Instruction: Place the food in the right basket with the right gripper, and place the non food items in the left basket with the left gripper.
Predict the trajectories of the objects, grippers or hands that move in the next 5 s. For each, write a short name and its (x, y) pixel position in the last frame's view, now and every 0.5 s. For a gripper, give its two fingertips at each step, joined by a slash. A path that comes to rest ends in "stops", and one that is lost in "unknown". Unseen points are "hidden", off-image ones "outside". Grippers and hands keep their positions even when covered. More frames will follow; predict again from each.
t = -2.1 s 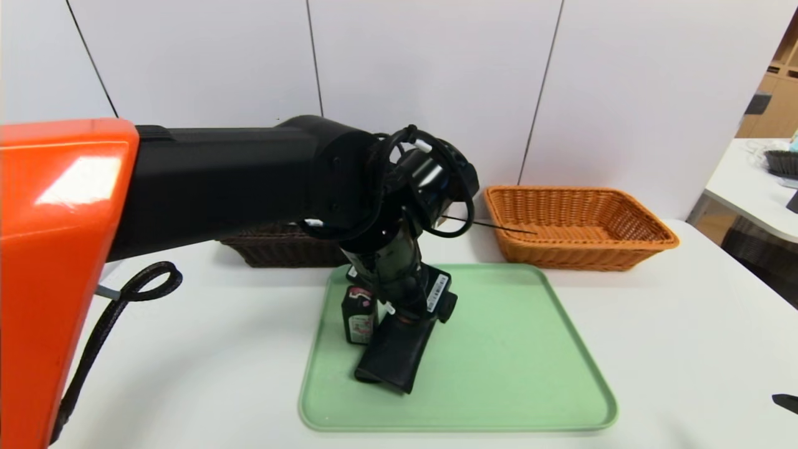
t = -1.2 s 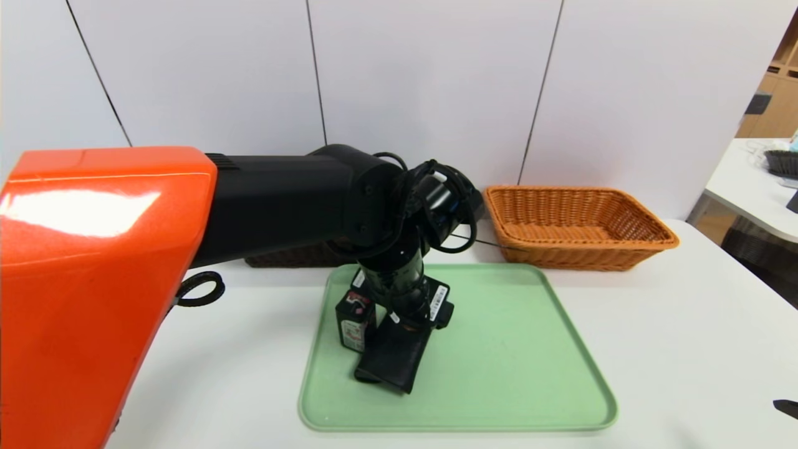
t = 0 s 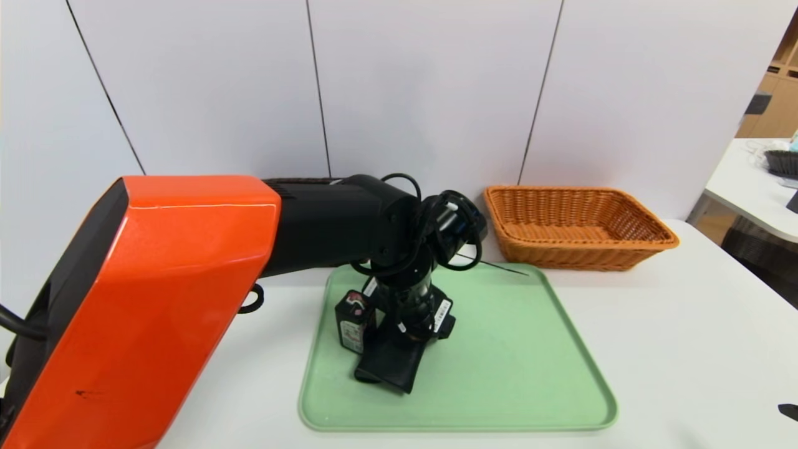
black glasses case: (399, 342) (396, 339) (394, 336) (394, 332) (404, 322) (410, 278) (391, 217) (316, 139) (276, 124) (263, 143) (258, 168)
robot's left gripper: (384, 300)/(438, 330) (384, 303)/(438, 332) (397, 310)/(424, 325) (404, 309)/(424, 321) (410, 300)/(430, 313) (432, 281)/(454, 298) (418, 197)/(439, 219) (341, 126)/(358, 147) (303, 114)/(313, 137) (267, 123)/(273, 143) (275, 162)/(278, 179)

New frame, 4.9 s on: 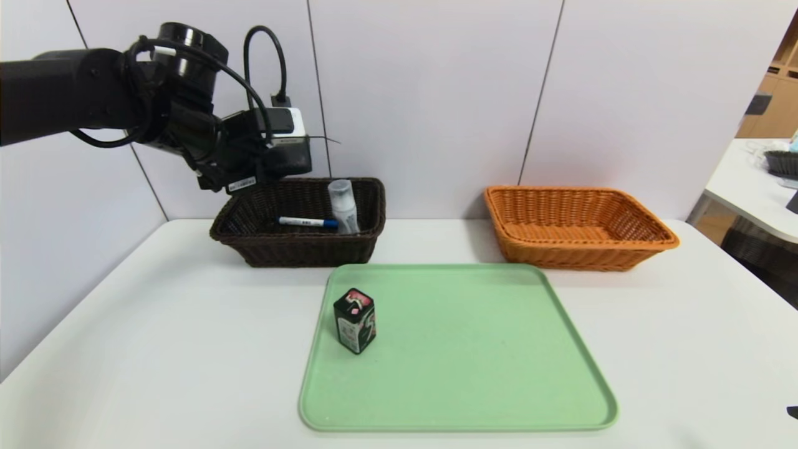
black glasses case: (256, 163) (270, 194) (279, 211) (286, 222) stops
robot's left gripper: (273, 158)/(277, 174) (285, 186)/(288, 200) (288, 194)/(293, 219) (281, 169)/(291, 208) (278, 154)/(296, 206) (287, 148)/(328, 196) (265, 179)/(317, 218) (252, 219)/(309, 247) (238, 261)/(300, 285) (246, 288)/(307, 310) (262, 289)/(322, 307)

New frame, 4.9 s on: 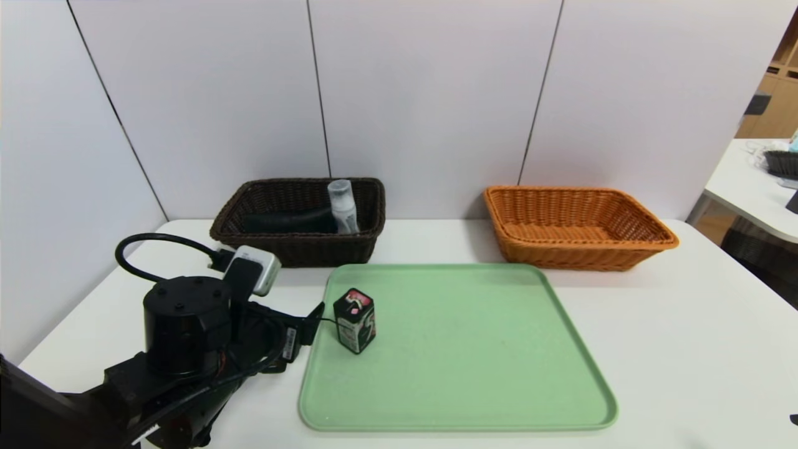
small black gum box: (354, 321) (355, 321) (371, 322) (395, 320) (433, 322) (467, 324) (496, 327) (507, 329) stops
robot's left gripper: (261, 288)/(321, 306) (271, 298)/(329, 315) (297, 304)/(355, 323) (320, 290)/(378, 308) (354, 288)/(414, 311) (389, 294)/(449, 323) (417, 290)/(478, 322) (414, 293)/(475, 328) (313, 284)/(378, 319) (217, 283)/(293, 310) (174, 284)/(255, 316)
robot's right gripper: outside/(790, 424) outside/(790, 423) outside/(789, 423) outside/(789, 424) outside/(783, 416) outside/(782, 415) outside/(782, 415) outside/(783, 416) outside/(782, 414) outside/(780, 410) outside/(777, 407)

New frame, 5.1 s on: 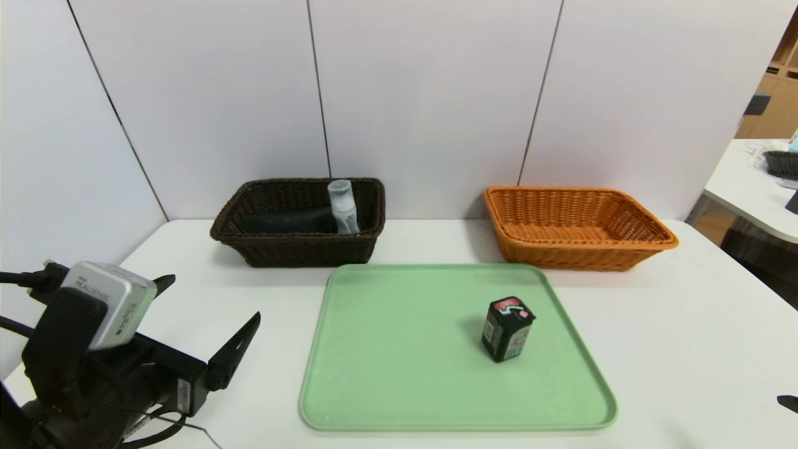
robot's left gripper: (177, 284)/(257, 319) (235, 290)/(308, 353) (247, 303)/(318, 372) (249, 310)/(318, 381) (246, 314)/(314, 387) (241, 315)/(309, 387) (240, 316)/(309, 389) (238, 319)/(305, 392) (234, 322)/(301, 396) (225, 330)/(292, 406) (226, 328)/(293, 404)
robot's right gripper: outside/(776, 405) outside/(766, 398) (664, 391)/(727, 329) (559, 316)/(620, 277) (510, 334)/(573, 310) (516, 339)/(581, 323) (505, 339)/(568, 324) (494, 342)/(553, 323) (485, 341)/(541, 321) (495, 335)/(520, 325) (497, 335)/(522, 324)

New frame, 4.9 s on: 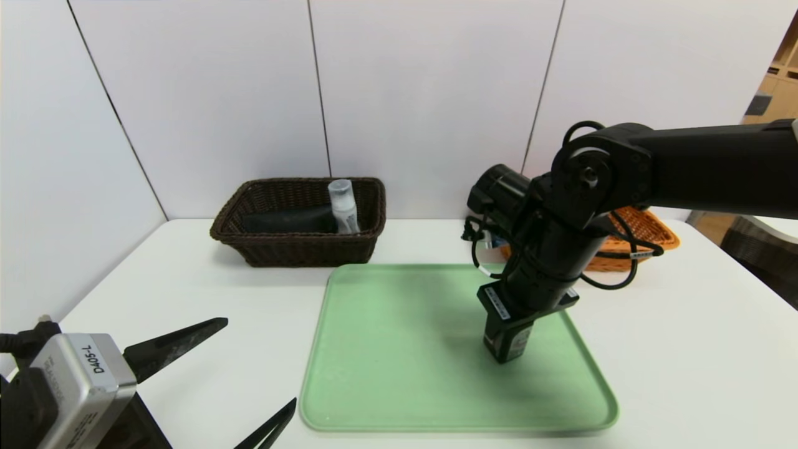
small black gum box: (509, 331) (509, 281) (530, 206) (554, 197) (579, 188) (570, 207) (571, 221) (571, 234) stops
robot's left gripper: (226, 329)/(293, 405) (229, 327)/(296, 402) (231, 327)/(298, 402) (230, 330)/(296, 406) (229, 331)/(295, 407) (229, 332)/(295, 408) (230, 334)/(296, 410) (230, 334)/(296, 408) (223, 330)/(290, 399) (191, 308)/(263, 357) (140, 297)/(220, 328)
robot's right gripper: (497, 335)/(522, 325) (495, 287)/(521, 277) (525, 207)/(552, 196) (577, 178)/(603, 170) (569, 191)/(593, 185) (561, 210)/(583, 205) (561, 217)/(585, 212) (558, 219)/(598, 209) (582, 219)/(632, 204) (623, 245)/(683, 225) (664, 282)/(729, 257)

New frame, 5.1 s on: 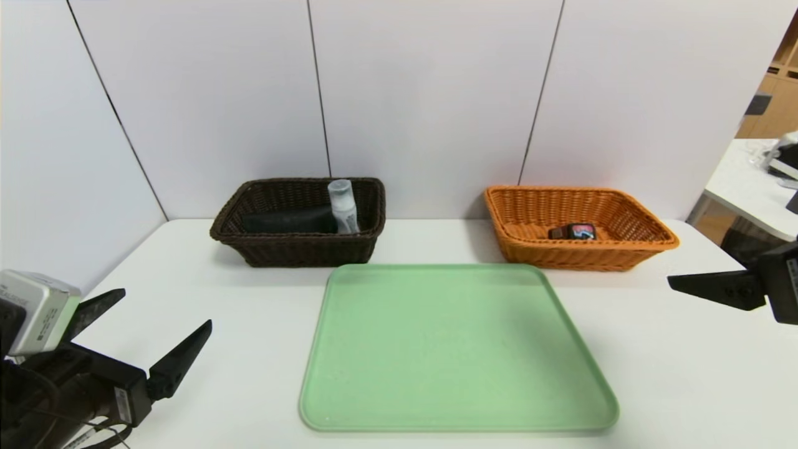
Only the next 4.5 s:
robot's left gripper: (127, 297)/(208, 325) (71, 318)/(162, 333) (15, 337)/(117, 343) outside/(77, 346) outside/(42, 354) outside/(60, 390) outside outside outside outside
robot's right gripper: (676, 285)/(742, 258) (721, 339)/(790, 303) (778, 383)/outside outside outside outside outside outside outside outside

